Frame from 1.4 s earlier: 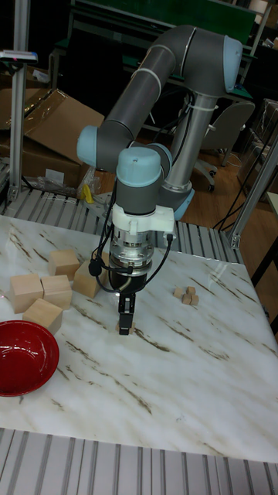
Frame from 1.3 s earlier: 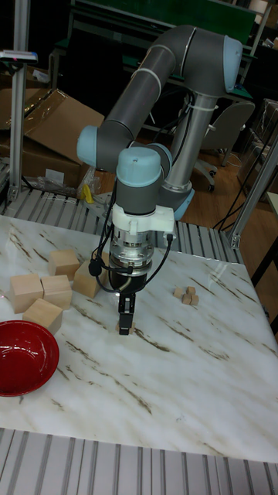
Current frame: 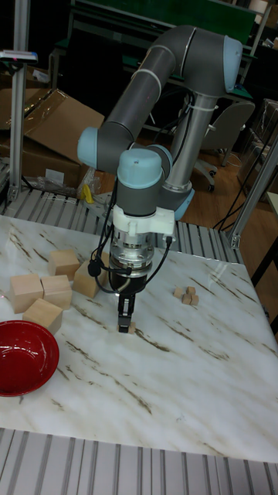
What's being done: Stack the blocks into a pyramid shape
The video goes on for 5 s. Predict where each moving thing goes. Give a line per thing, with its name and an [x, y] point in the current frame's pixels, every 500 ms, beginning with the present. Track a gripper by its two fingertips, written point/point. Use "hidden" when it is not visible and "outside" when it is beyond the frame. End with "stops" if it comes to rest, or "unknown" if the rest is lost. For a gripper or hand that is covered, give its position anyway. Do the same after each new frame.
black two-finger gripper: [123, 331]/[125, 321] [126, 329]/[127, 318] [128, 328]/[130, 315] [133, 325]/[136, 311] [150, 316]/[157, 304] [170, 313]/[178, 305] [189, 311]/[199, 305] [187, 305]/[196, 299] [179, 298]/[189, 292] [177, 298]/[185, 293] [176, 299]/[183, 292]

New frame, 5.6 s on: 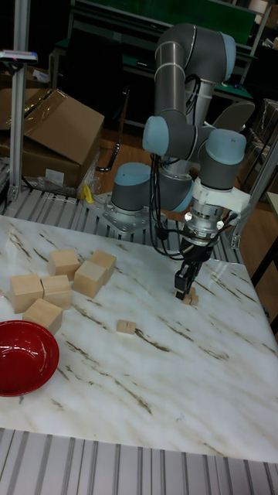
black two-finger gripper: [179, 298]/[185, 291] [180, 297]/[185, 290] [180, 296]/[184, 288] [179, 295]/[182, 287] [176, 295]/[179, 287] [175, 295]/[178, 287] [174, 294]/[177, 287] [176, 295]/[179, 288] [179, 296]/[181, 289] stops

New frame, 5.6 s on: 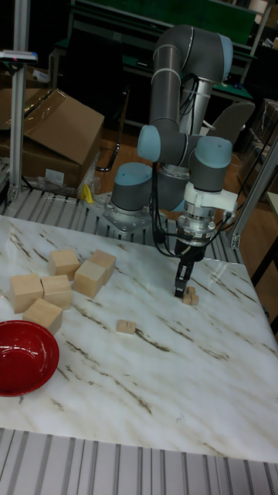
black two-finger gripper: [179, 296]/[181, 289] [180, 298]/[183, 290] [181, 298]/[183, 291] [182, 298]/[184, 290] [183, 297]/[185, 289] [184, 294]/[186, 286] [183, 292]/[185, 284] [183, 291]/[185, 284] [185, 292]/[187, 284] [184, 293]/[187, 284] [184, 295]/[187, 284]

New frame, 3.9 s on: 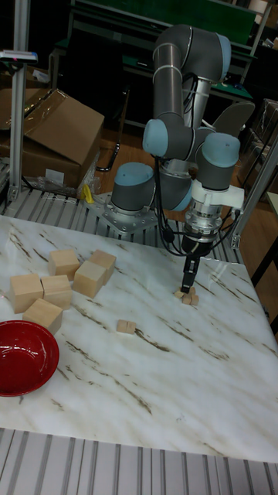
small light wooden cube: [179, 293] [178, 293] [178, 293] [178, 293] [178, 293] [178, 293] [178, 293] [177, 293] [176, 293] [175, 293] [173, 293]
black two-finger gripper: [185, 291]/[187, 284] [184, 293]/[187, 284] [184, 295]/[187, 284] [184, 297]/[187, 286] [183, 299]/[186, 288] [182, 299]/[184, 289] [180, 298]/[183, 290] [179, 298]/[182, 289] [178, 297]/[181, 289] [177, 296]/[180, 288] [176, 295]/[178, 287]

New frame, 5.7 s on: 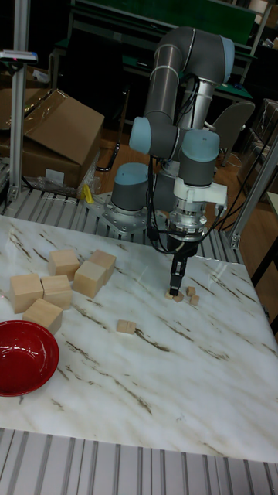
black two-finger gripper: [174, 294]/[176, 285] [172, 296]/[175, 286] [171, 298]/[174, 287] [169, 300]/[172, 289] [169, 299]/[172, 290] [168, 299]/[171, 290] [165, 298]/[168, 290] [160, 297]/[162, 289] [155, 295]/[157, 288] [150, 296]/[153, 289] [146, 296]/[148, 289]

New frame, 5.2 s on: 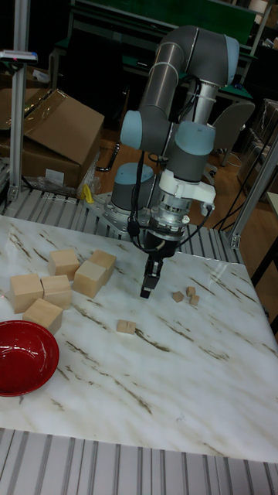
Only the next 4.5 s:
small light wooden cube: hidden hidden hidden [158, 301] [158, 301] [157, 303] [153, 304] [149, 307] [146, 311] [143, 315]
black two-finger gripper: [144, 297]/[147, 289] [147, 299]/[150, 292] [150, 301]/[155, 294] [154, 304]/[159, 297] [154, 305]/[160, 299] [153, 306]/[159, 300] [149, 308]/[155, 301] [146, 311]/[151, 303] [144, 315]/[147, 307] [142, 319]/[142, 311]

